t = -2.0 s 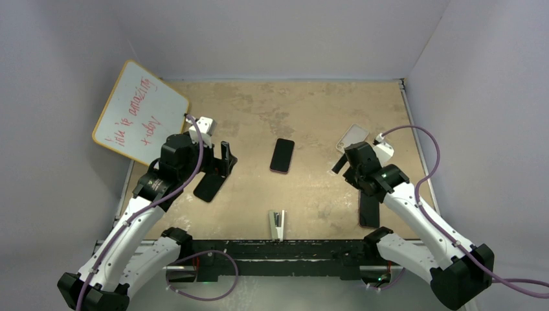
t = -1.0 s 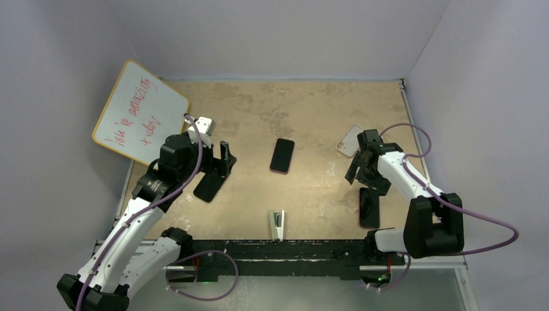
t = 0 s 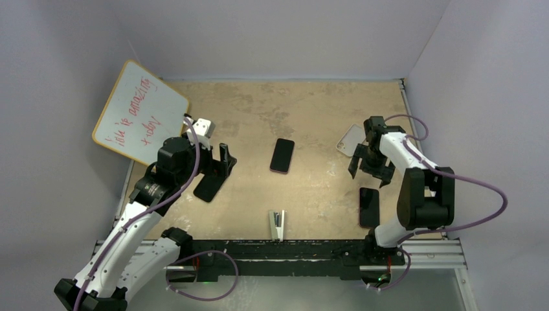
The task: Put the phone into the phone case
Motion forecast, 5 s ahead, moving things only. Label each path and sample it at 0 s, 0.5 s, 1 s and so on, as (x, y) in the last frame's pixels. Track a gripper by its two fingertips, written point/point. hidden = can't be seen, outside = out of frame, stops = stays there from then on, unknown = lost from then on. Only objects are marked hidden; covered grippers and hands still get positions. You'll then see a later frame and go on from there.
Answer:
light beige phone case: (353, 141) (353, 141) (353, 141) (353, 141) (353, 141) (353, 141) (351, 141) (343, 148) (323, 174) stops
robot's right gripper: (356, 178)/(380, 186) (355, 191)/(379, 198) (355, 194)/(376, 200) (351, 189)/(370, 194) (353, 143)/(362, 149) (354, 145)/(362, 150) (356, 150)/(362, 154) (346, 153)/(346, 153) (330, 182)/(330, 182) (315, 176)/(330, 178) (277, 148)/(300, 154)

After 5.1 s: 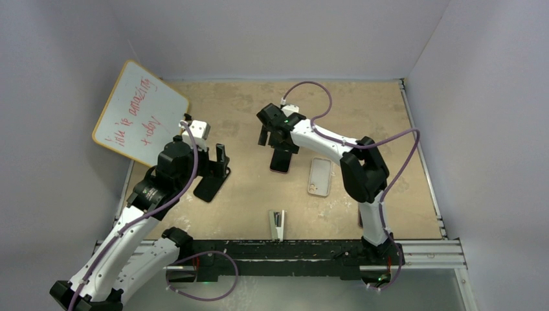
black phone with purple rim: (282, 155) (282, 155) (282, 155) (282, 156) (286, 159) (294, 164) (304, 166) (323, 172) (321, 176) stops
robot's left gripper: (201, 152)/(228, 158) (199, 152)/(227, 158) (199, 152)/(226, 158) (198, 152)/(225, 157) (196, 152)/(224, 156) (195, 152)/(223, 156) (200, 154)/(227, 158) (215, 159)/(240, 163) (217, 159)/(241, 164) (217, 159)/(241, 164) (241, 165)/(258, 167)
robot's right gripper: (268, 143)/(291, 149) (273, 147)/(295, 152) (273, 154)/(295, 159) (273, 154)/(292, 158) (279, 158)/(296, 160) (286, 163)/(304, 165) (294, 164)/(312, 165) (316, 171)/(334, 173) (314, 175)/(332, 176) (313, 171)/(332, 173) (328, 172)/(337, 174)

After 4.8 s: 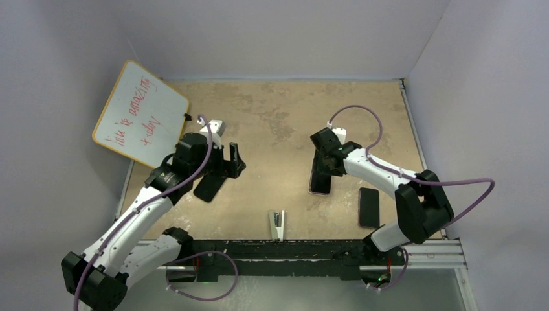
black phone with purple rim: (321, 177) (318, 176) (316, 176) (311, 175) (300, 176) (292, 177) (292, 177) (292, 177) (289, 175) (287, 174) (280, 174)
light beige phone case: (320, 177) (318, 177) (316, 176) (311, 176) (300, 177) (292, 178) (292, 178) (292, 178) (289, 176) (287, 175) (280, 175)
robot's left gripper: (223, 161)/(245, 165) (248, 169)/(263, 170) (251, 171)/(264, 172) (251, 173)/(264, 173) (253, 172)/(265, 172) (256, 175)/(266, 174) (265, 180)/(273, 180) (271, 180)/(278, 181) (277, 182)/(282, 182) (277, 182)/(281, 182) (270, 184)/(275, 184)
robot's right gripper: (319, 169)/(333, 171) (326, 174)/(334, 176) (320, 174)/(328, 176) (313, 173)/(320, 174) (300, 176)/(306, 176) (292, 180)/(302, 180) (301, 181)/(305, 182) (293, 180)/(300, 182) (289, 176)/(303, 181) (283, 169)/(296, 176) (279, 167)/(289, 173)

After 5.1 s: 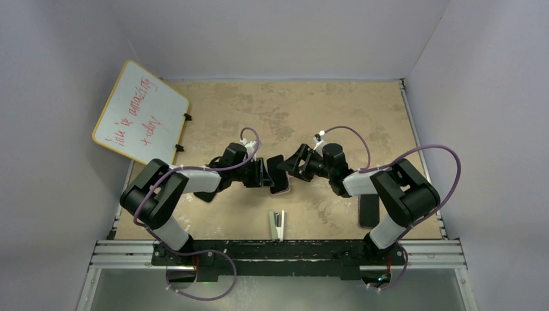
black phone with purple rim: (278, 174) (275, 176) (272, 176) (270, 176) (269, 176) (269, 176) (272, 167) (270, 158) (266, 161) (263, 165) (263, 177)
light beige phone case: (278, 175) (275, 177) (273, 177) (271, 176) (270, 176) (270, 176) (273, 167) (270, 158) (266, 161) (263, 165) (263, 177)
robot's left gripper: (269, 184)/(274, 184) (266, 186)/(270, 186) (264, 187)/(266, 187) (260, 188)/(263, 188) (260, 188)/(262, 188) (259, 188)/(262, 188) (249, 182)/(262, 181) (254, 164)/(262, 163) (260, 161)/(262, 161) (261, 165)/(261, 165) (260, 176)/(261, 176)
robot's right gripper: (277, 167)/(286, 173) (275, 169)/(283, 175) (273, 169)/(281, 175) (268, 172)/(275, 177) (269, 182)/(272, 184) (270, 183)/(274, 185) (277, 181)/(278, 181) (276, 169)/(276, 169) (272, 174)/(272, 174) (270, 177)/(272, 175) (265, 167)/(268, 166)

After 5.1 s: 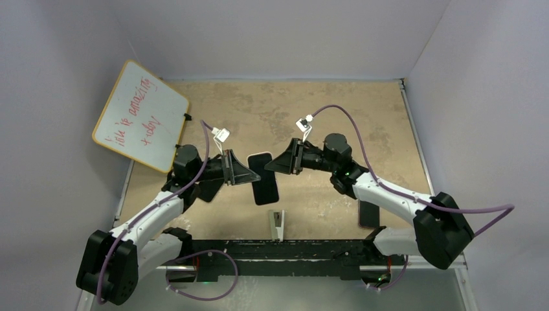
black phone with purple rim: (263, 179) (262, 177) (262, 167) (264, 167) (264, 172) (262, 175) (272, 151) (272, 155) (270, 160) (269, 166) (267, 168)
light beige phone case: (263, 179) (262, 177) (262, 167) (264, 167) (264, 172) (262, 175) (272, 151) (272, 155) (270, 160) (269, 166) (267, 168)
robot's left gripper: (260, 177)/(260, 177) (259, 175)/(260, 175) (260, 165)/(260, 166) (260, 165)/(261, 165) (261, 173)/(261, 173) (259, 175)/(260, 178) (257, 178)/(259, 180) (259, 171)/(261, 172) (259, 172)/(260, 172) (254, 171)/(260, 171) (261, 170)/(262, 170)
robot's right gripper: (265, 166)/(267, 166) (263, 165)/(268, 164) (269, 181)/(273, 178) (270, 184)/(270, 184) (269, 176)/(273, 173) (266, 167)/(266, 167) (277, 146)/(277, 146) (277, 148)/(277, 148) (277, 151)/(278, 151) (273, 160)/(273, 160) (270, 162)/(272, 163)

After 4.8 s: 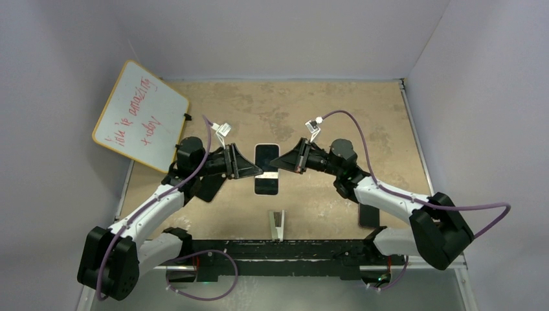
robot's left gripper: (259, 171)/(262, 171) (262, 168)/(262, 168) (262, 162)/(263, 162) (260, 163)/(261, 163) (259, 163)/(260, 162) (260, 160)/(260, 160) (259, 164)/(261, 164) (265, 163)/(266, 163) (255, 166)/(266, 161) (238, 161)/(256, 161) (238, 173)/(255, 175)
robot's right gripper: (271, 162)/(271, 162) (270, 166)/(275, 166) (272, 175)/(277, 175) (275, 177)/(275, 177) (271, 174)/(276, 178) (272, 178)/(273, 179) (273, 178)/(280, 183) (287, 177)/(303, 182) (298, 177)/(318, 185) (331, 179)/(352, 194) (363, 182)/(382, 200)

